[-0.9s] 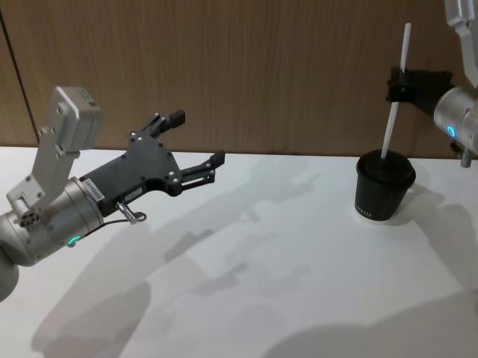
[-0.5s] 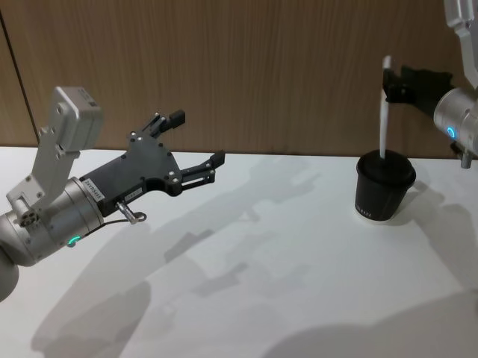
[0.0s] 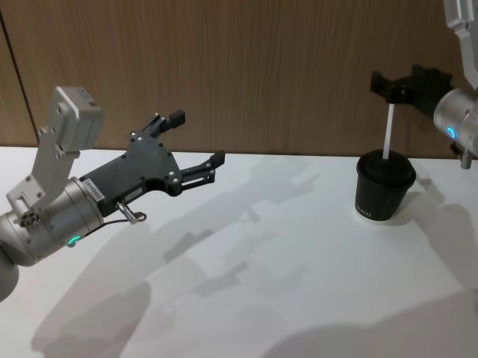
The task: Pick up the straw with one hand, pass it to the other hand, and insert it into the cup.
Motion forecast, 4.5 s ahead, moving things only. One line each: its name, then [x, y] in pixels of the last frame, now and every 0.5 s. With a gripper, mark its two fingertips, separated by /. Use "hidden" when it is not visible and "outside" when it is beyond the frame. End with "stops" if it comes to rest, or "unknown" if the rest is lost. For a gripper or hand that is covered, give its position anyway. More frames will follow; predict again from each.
robot's left gripper: [184, 113]/[223, 154] [184, 114]/[223, 154] [186, 110]/[224, 149] [197, 95]/[236, 132] [215, 77]/[254, 112] [233, 77]/[270, 111] [241, 73]/[277, 106] [244, 69]/[280, 101] stops
robot's right gripper: [376, 76]/[413, 68] [371, 77]/[420, 67] [372, 75]/[421, 64] [384, 77]/[435, 65] [381, 90]/[432, 75] [367, 98]/[416, 82] [353, 103]/[401, 85] [346, 105]/[394, 87] stops

